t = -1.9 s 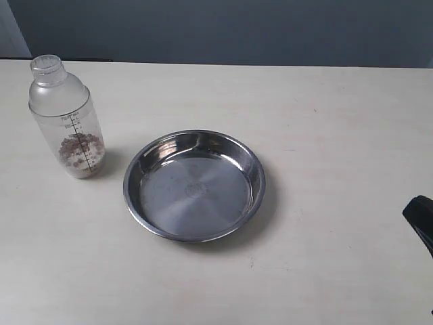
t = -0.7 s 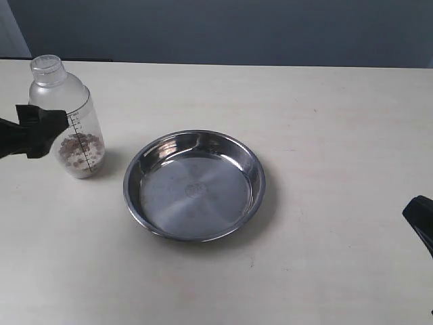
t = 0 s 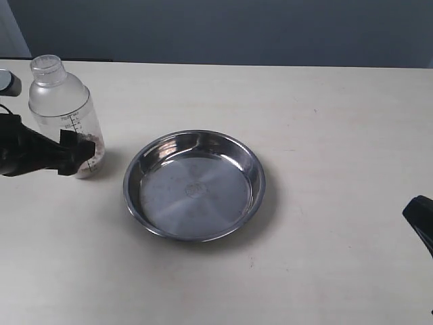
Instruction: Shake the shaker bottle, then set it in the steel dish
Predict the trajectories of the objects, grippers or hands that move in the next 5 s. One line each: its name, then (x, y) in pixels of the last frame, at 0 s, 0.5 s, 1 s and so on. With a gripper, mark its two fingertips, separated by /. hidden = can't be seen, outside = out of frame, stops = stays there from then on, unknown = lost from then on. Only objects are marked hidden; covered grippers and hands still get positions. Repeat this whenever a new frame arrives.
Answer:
clear plastic shaker bottle: (67, 118) (67, 118) (67, 118) (67, 118) (69, 117) (73, 116) (74, 116) (94, 113) (100, 112) stops
robot's left gripper: (31, 141)/(92, 147) (29, 122)/(91, 130) (10, 142)/(74, 161) outside/(57, 96) (30, 119)/(91, 128) (51, 136)/(106, 144) (54, 139)/(108, 146) (71, 140)/(122, 141) (72, 140)/(124, 141) (32, 141)/(95, 142) (42, 154)/(105, 150)

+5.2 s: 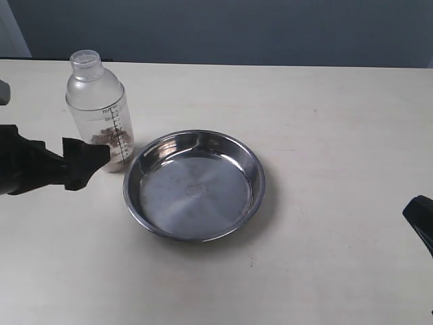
robot's left gripper: (43, 145)/(105, 149) (35, 125)/(98, 122) (16, 97)/(82, 97) (55, 120)/(115, 123) (72, 115)/(129, 117) (81, 117)/(136, 119) (78, 113)/(134, 115) (79, 116)/(134, 117) (89, 130)/(141, 129) (102, 124)/(146, 124) (101, 125)/(145, 123)

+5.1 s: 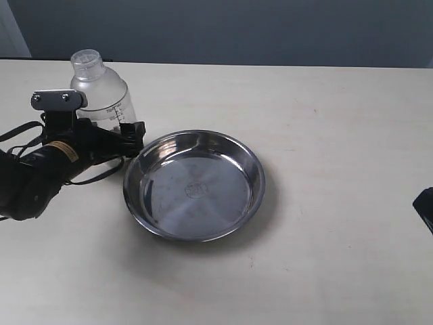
clear plastic shaker bottle: (106, 111) (147, 91) (155, 90) (170, 97) (186, 100) (182, 123) (193, 86) (195, 76) (189, 76) (196, 106) (191, 133)
robot's left gripper: (100, 124)/(145, 124) (101, 82)/(150, 89) (176, 105)/(221, 122) (202, 126)/(246, 150) (170, 130)/(218, 147) (178, 105)/(228, 124) (175, 118)/(224, 137) (180, 119)/(229, 135) (174, 75)/(227, 93) (184, 122)/(231, 138) (186, 94)/(235, 112)

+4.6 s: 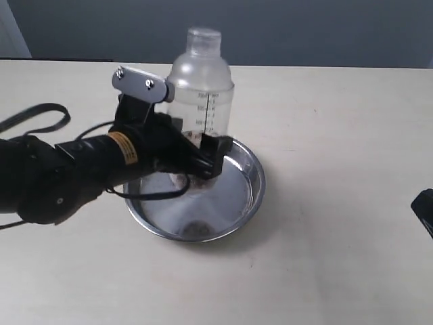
clear plastic shaker bottle: (199, 113) (189, 138) (187, 125) (178, 97) (183, 90) (178, 93) (158, 89) (164, 94) (170, 99) (176, 109) (184, 140)
robot's left gripper: (186, 117)/(233, 135) (175, 148)/(220, 164) (175, 66)/(228, 86) (179, 94)/(228, 109) (179, 101)/(226, 119) (181, 92)/(228, 109) (155, 102)/(205, 117) (178, 90)/(227, 109) (164, 90)/(212, 112) (174, 122)/(217, 140) (176, 143)/(216, 161)

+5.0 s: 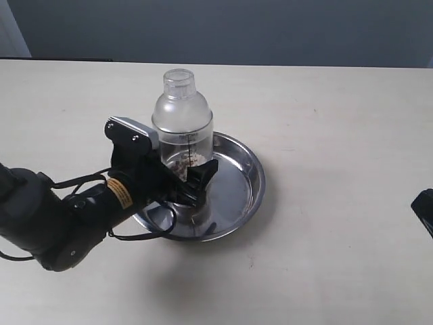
clear plastic shaker bottle: (184, 140) (180, 137) (180, 137) (185, 143) (189, 148) stops
robot's left gripper: (176, 143)/(216, 161) (174, 143)/(215, 160) (172, 144)/(212, 156) (179, 144)/(224, 162) (171, 145)/(219, 162) (153, 153)/(203, 174) (15, 83)/(91, 101) outside/(20, 122) outside/(8, 217) outside/(17, 240) outside

